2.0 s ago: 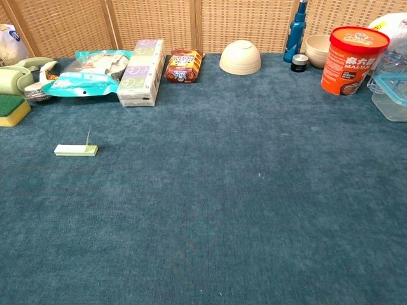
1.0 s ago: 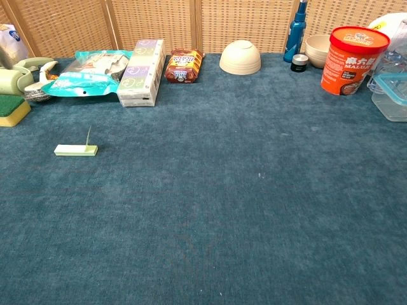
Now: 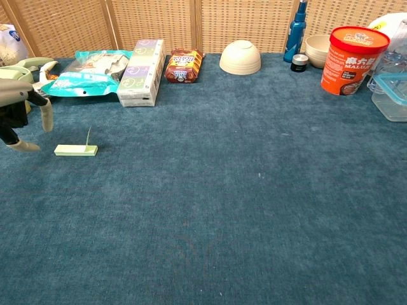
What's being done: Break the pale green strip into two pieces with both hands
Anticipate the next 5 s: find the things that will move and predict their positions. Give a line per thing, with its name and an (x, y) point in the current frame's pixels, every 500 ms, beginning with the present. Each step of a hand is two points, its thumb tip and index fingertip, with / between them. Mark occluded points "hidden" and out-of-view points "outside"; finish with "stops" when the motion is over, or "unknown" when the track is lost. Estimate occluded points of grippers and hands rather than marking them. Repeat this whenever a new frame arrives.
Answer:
pale green sticky note pad: (76, 150) (76, 150) (76, 150) (77, 149) (78, 150) (78, 149) (78, 137) (71, 113) (68, 98) (82, 92) (113, 91)
pale green paper strip: (88, 142) (88, 142) (88, 142) (88, 141) (89, 140) (88, 139) (89, 127) (81, 104) (77, 86) (90, 76) (121, 72)
left robot hand: (39, 149)/(48, 131) (54, 154)/(59, 140) (64, 154)/(71, 142) (65, 153)/(71, 144) (67, 153)/(72, 146) (67, 153)/(72, 146) (67, 139)/(72, 132) (58, 115)/(66, 107) (54, 100)/(64, 90) (68, 93)/(80, 84) (98, 91)/(110, 83)
right robot hand: outside outside outside outside outside outside outside outside outside (376, 84)/(355, 36) (325, 70)/(309, 10)

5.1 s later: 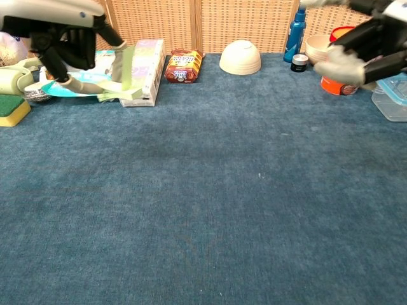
pale green sticky note pad: (119, 91) (139, 87) (160, 89) (187, 90) (213, 89) (220, 89) (218, 91) (216, 91) (218, 90) (215, 87) (206, 85)
pale green paper strip: (128, 71) (150, 69) (174, 71) (203, 72) (230, 71) (238, 70) (237, 72) (235, 73) (232, 72) (233, 71) (237, 69)
left robot hand: (104, 90)/(116, 83) (123, 85)/(136, 79) (144, 87)/(156, 81) (171, 88)/(183, 83) (195, 87)/(206, 82) (202, 87)/(213, 82) (201, 89)/(212, 84) (199, 88)/(210, 83) (201, 88)/(212, 83) (199, 87)/(209, 82) (191, 87)/(200, 81)
right robot hand: (315, 67)/(300, 4) (286, 81)/(270, 46) (269, 72)/(256, 45) (256, 65)/(244, 38) (250, 68)/(239, 44) (245, 72)/(238, 53) (244, 70)/(242, 55) (243, 59)/(241, 55) (242, 58)/(241, 54) (242, 62)/(242, 57) (247, 63)/(247, 59)

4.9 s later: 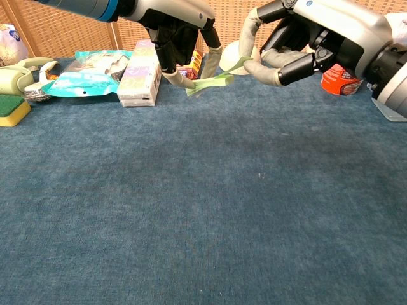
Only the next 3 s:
pale green sticky note pad: (210, 83) (189, 92) (149, 92) (123, 101) (117, 102) (111, 142) (111, 142)
pale green paper strip: (235, 67) (245, 78) (283, 85) (318, 127) (296, 161) stops
left robot hand: (195, 86)/(204, 80) (174, 90)/(184, 85) (138, 91)/(146, 86) (111, 101)/(119, 95) (104, 103)/(111, 96) (101, 107)/(123, 78) (19, 93)/(33, 52)
right robot hand: (244, 64)/(244, 59) (258, 62)/(258, 57) (294, 74)/(292, 70) (323, 106)/(303, 78) (331, 120)/(313, 47) (338, 110)/(324, 35) (364, 101)/(350, 23)

